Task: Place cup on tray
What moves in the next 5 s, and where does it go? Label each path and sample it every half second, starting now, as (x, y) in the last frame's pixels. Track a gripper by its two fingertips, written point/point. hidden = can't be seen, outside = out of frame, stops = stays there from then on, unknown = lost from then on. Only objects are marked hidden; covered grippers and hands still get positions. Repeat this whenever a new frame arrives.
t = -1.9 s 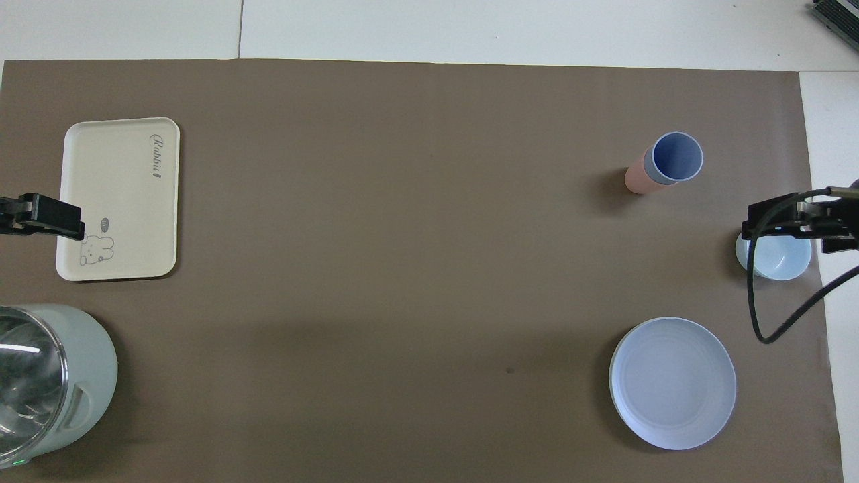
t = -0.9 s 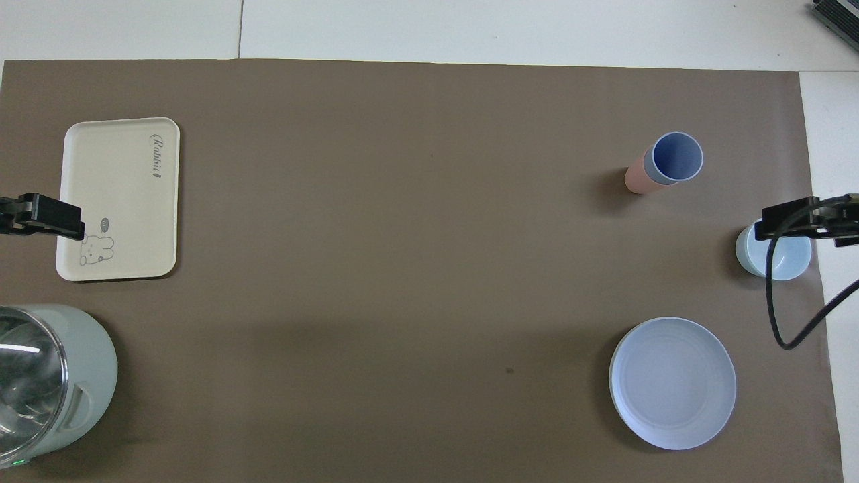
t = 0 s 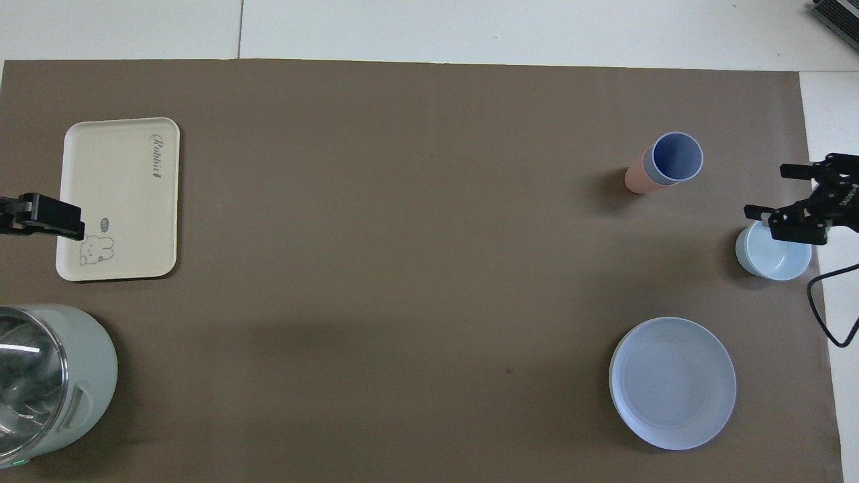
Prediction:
blue cup: (667, 161) (667, 161) (667, 161) (667, 161) (667, 161) (667, 156) (683, 143) (672, 136) (581, 151) (501, 193) (477, 204)
pink cup: (656, 165) (656, 165) (656, 165) (656, 165) (656, 165) (656, 162) (671, 157) (665, 157) (588, 176) (525, 213) hidden
robot's left gripper: (74, 231)/outside (74, 231)/outside (74, 231)/outside (74, 231)/outside (74, 231)/outside (74, 231)/outside (91, 231)/(10, 232) (134, 235)/(54, 230) (247, 207)/(198, 224) (400, 168)/(372, 196) (443, 167)/(425, 188)
robot's right gripper: (781, 170)/(747, 208) (732, 164)/(707, 201) (690, 165)/(666, 199) (675, 151)/(649, 185) (671, 148)/(643, 180) (662, 147)/(638, 175) (676, 132)/(651, 164) (682, 130)/(650, 165) (593, 147)/(556, 185) (524, 185)/(487, 226) (508, 194)/(470, 236)

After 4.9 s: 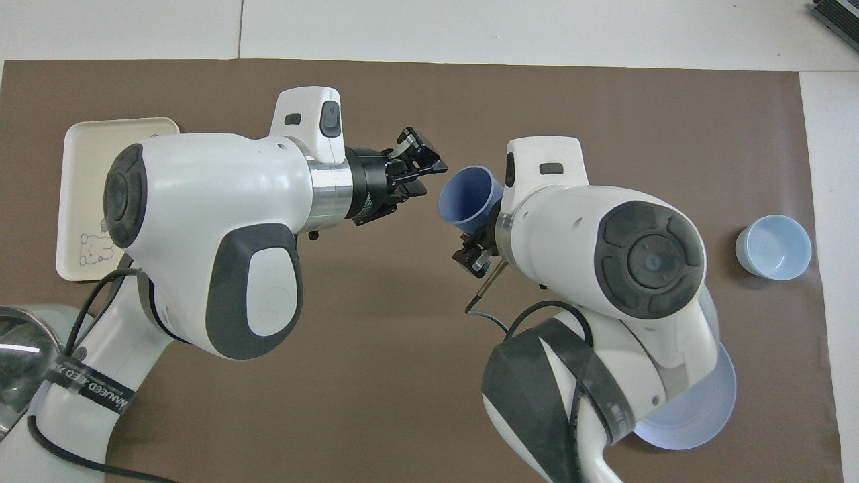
blue cup: (476, 204) (480, 203) (448, 167) (256, 110) (100, 125) (67, 142) (62, 154) (90, 157) stops
pink cup: hidden hidden (499, 224) (573, 173) (658, 139) (667, 147) (662, 160) stops
robot's left gripper: (440, 162)/(421, 184) (451, 206)/(448, 209) (397, 155)/(394, 158) (208, 85)/(204, 87) (44, 113)/(40, 114) (19, 133)/(15, 133) (29, 145)/(25, 146) (57, 152)/(53, 153) (74, 144)/(42, 151) (54, 137)/(17, 148) (103, 169)/(49, 165)
robot's right gripper: (507, 195)/(470, 236) (510, 196)/(473, 237) (511, 193)/(473, 235) (584, 148)/(540, 184) (678, 113)/(645, 142) (687, 124)/(661, 150) (666, 140)/(646, 171) (666, 140)/(644, 178) (698, 120)/(674, 160) (777, 153)/(737, 184) (731, 171)/(672, 186)

